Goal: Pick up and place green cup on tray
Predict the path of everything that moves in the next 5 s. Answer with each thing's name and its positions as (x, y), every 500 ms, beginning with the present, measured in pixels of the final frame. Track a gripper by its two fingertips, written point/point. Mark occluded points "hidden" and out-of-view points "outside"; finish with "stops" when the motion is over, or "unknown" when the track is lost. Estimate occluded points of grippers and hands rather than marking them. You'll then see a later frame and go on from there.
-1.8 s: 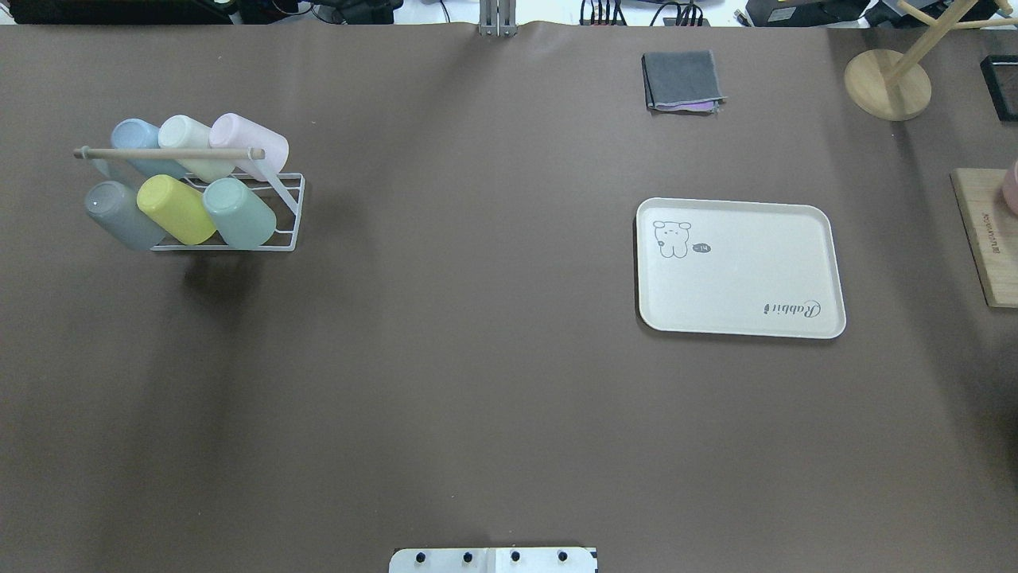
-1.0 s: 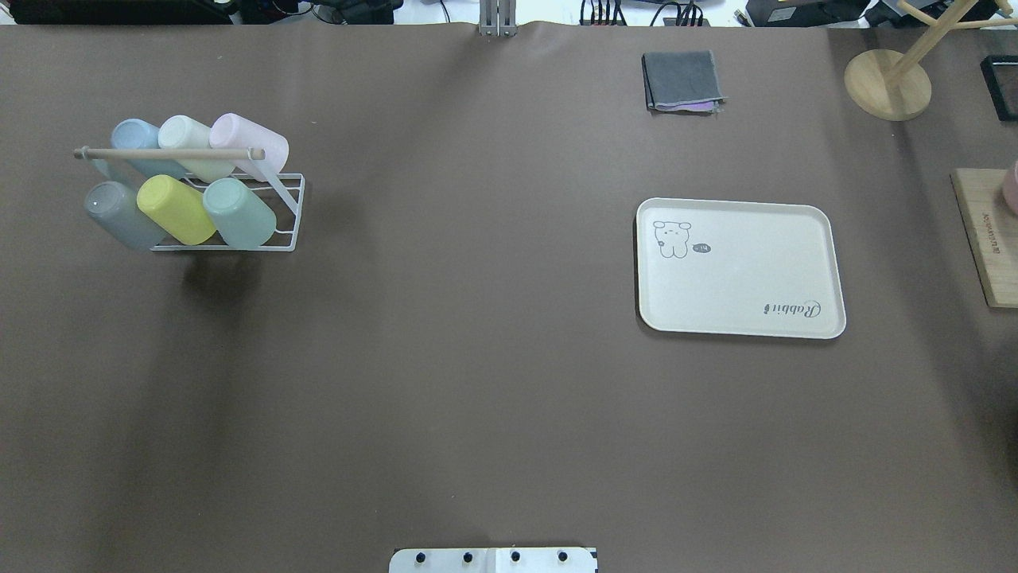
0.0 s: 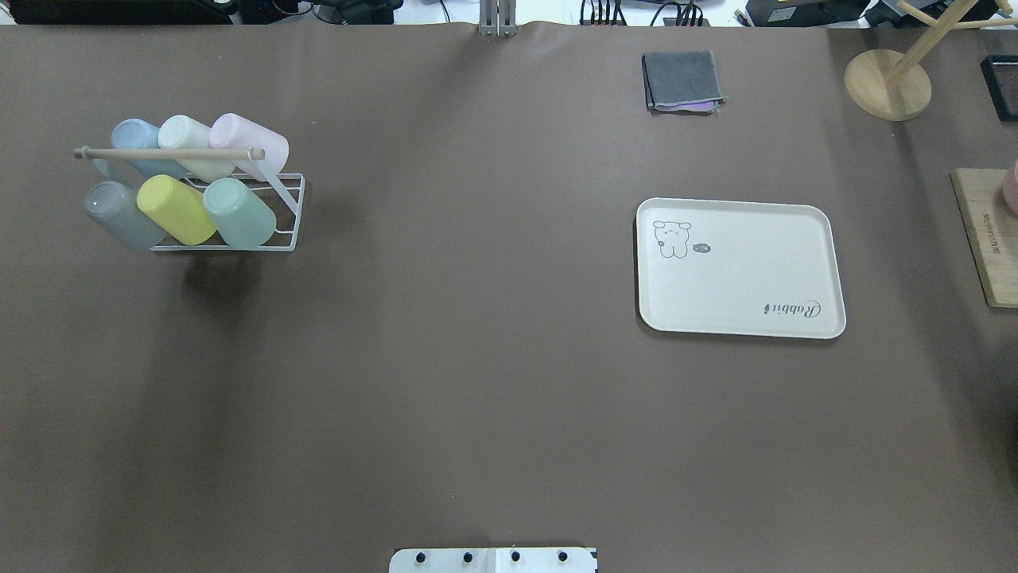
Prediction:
robot's left gripper: outside outside outside outside outside outside outside outside/(44, 262) (49, 195)/(102, 251) (125, 169)/(164, 235) (177, 149)/(194, 224)
robot's right gripper: outside outside outside outside outside (952, 236)/(1012, 237) (908, 239)/(964, 244) (855, 235)/(908, 244) (823, 263)/(873, 269) (811, 278)/(855, 283) (814, 281)/(842, 284)

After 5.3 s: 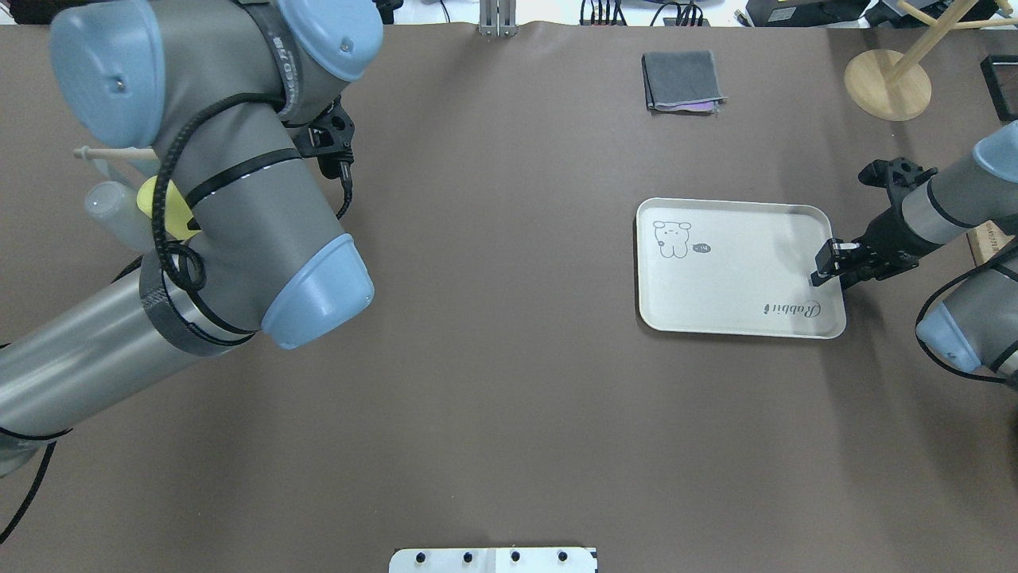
white rabbit tray: (740, 267) (739, 265) (735, 249) (725, 209) (695, 188) (633, 197) (583, 215) (560, 230) (553, 237) (541, 242) (527, 247)
robot's left gripper: (193, 164)/(201, 238) (222, 177)/(206, 248) (229, 174)/(198, 237) (249, 194)/(210, 251) (243, 197)/(202, 251) (254, 201)/(210, 253) (278, 212)/(231, 258) (274, 206)/(225, 248) (264, 199)/(214, 240) (258, 191)/(208, 230) (250, 179)/(200, 217)
robot's right gripper: (819, 281)/(838, 283) (834, 281)/(836, 281) (835, 262)/(837, 262) (831, 218)/(832, 218) (800, 186)/(801, 186) (732, 209)/(734, 209) (683, 228)/(685, 229) (669, 250)/(671, 250) (655, 252)/(656, 253) (643, 258)/(645, 258) (628, 256)/(630, 256)

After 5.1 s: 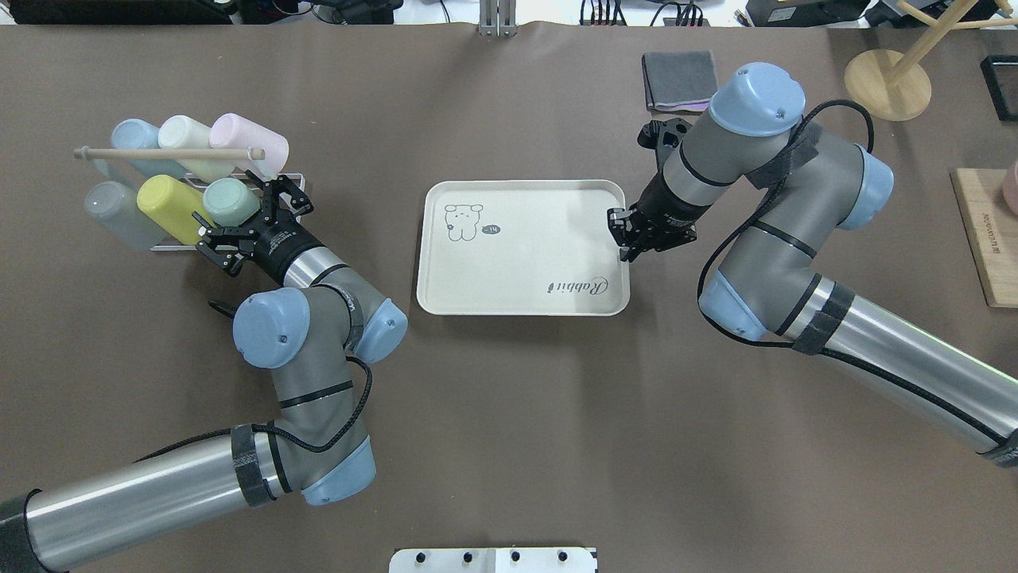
white rabbit tray: (523, 248) (519, 250) (504, 263) (501, 264) (500, 263) (498, 263) (497, 265) stops
green cup: (239, 212) (236, 210) (232, 207) (234, 205) (232, 203) (227, 196) (205, 182) (214, 195) (251, 204) (286, 175) hidden
robot's left gripper: (246, 175)/(197, 213) (238, 171)/(190, 209) (236, 171)/(193, 205) (236, 170)/(193, 201) (229, 169)/(191, 196) (222, 159)/(182, 188) (203, 145)/(160, 176) (181, 169)/(155, 217) (216, 195)/(240, 241) (305, 193)/(352, 214) (410, 215)/(456, 222)
robot's right gripper: (626, 256)/(628, 256) (616, 258)/(618, 259) (606, 268)/(608, 268) (602, 268)/(604, 269) (601, 268)/(603, 268) (600, 267)/(602, 267) (598, 266)/(600, 267) (589, 270)/(603, 271) (574, 258)/(627, 260) (613, 230)/(668, 235) (676, 201)/(733, 204)

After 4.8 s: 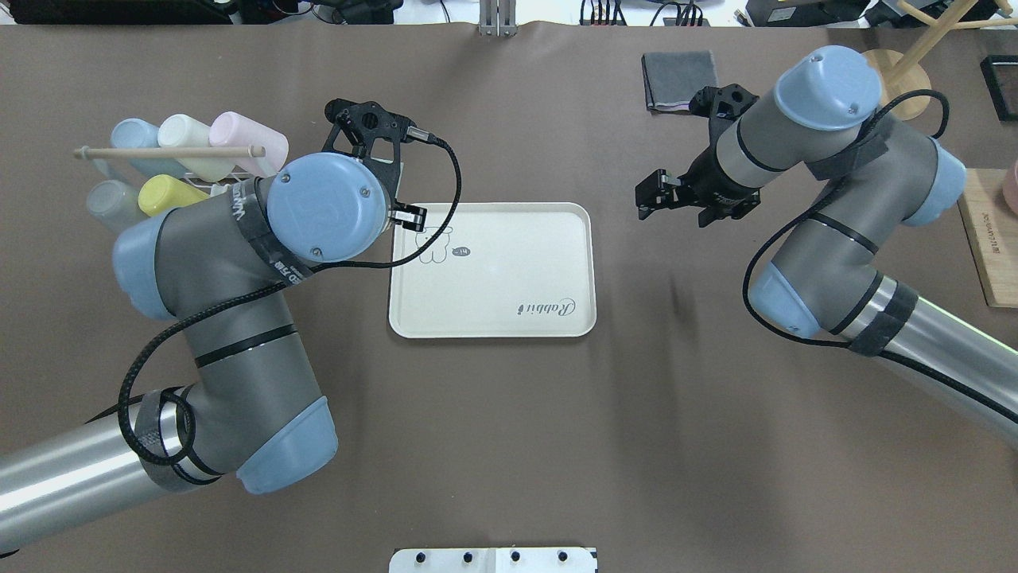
green cup: hidden (463, 209) (465, 215) (472, 234) (477, 235) (477, 222) (478, 223) (483, 234) (488, 245) (489, 254) (491, 258)
robot's left gripper: (377, 207)/(424, 216) (447, 216)/(490, 226) (447, 219)/(488, 233) (457, 241)/(498, 248) (464, 240)/(504, 244) (459, 224)/(499, 226) (459, 219)/(499, 221) (463, 229)/(503, 232) (469, 244)/(511, 248) (467, 256)/(523, 261) (467, 258)/(524, 274)
robot's right gripper: (658, 208)/(714, 214) (749, 192)/(810, 182) (917, 163)/(982, 141) outside outside outside outside outside stops

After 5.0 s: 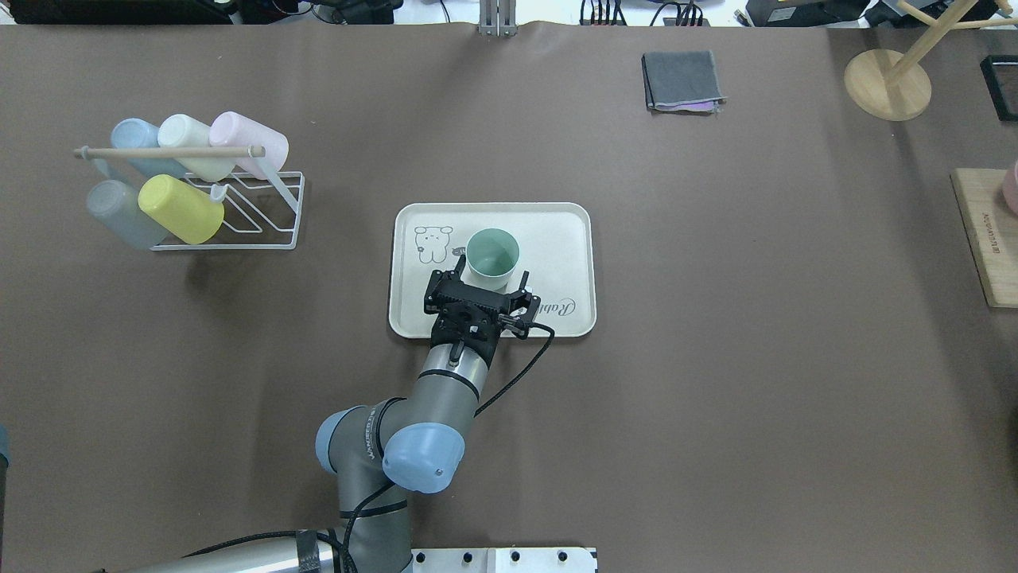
robot's left gripper: (467, 258)/(524, 274) (450, 264)/(507, 290) (419, 201)/(475, 234) (267, 74)/(329, 101) outside/(72, 33) outside outside outside outside stops

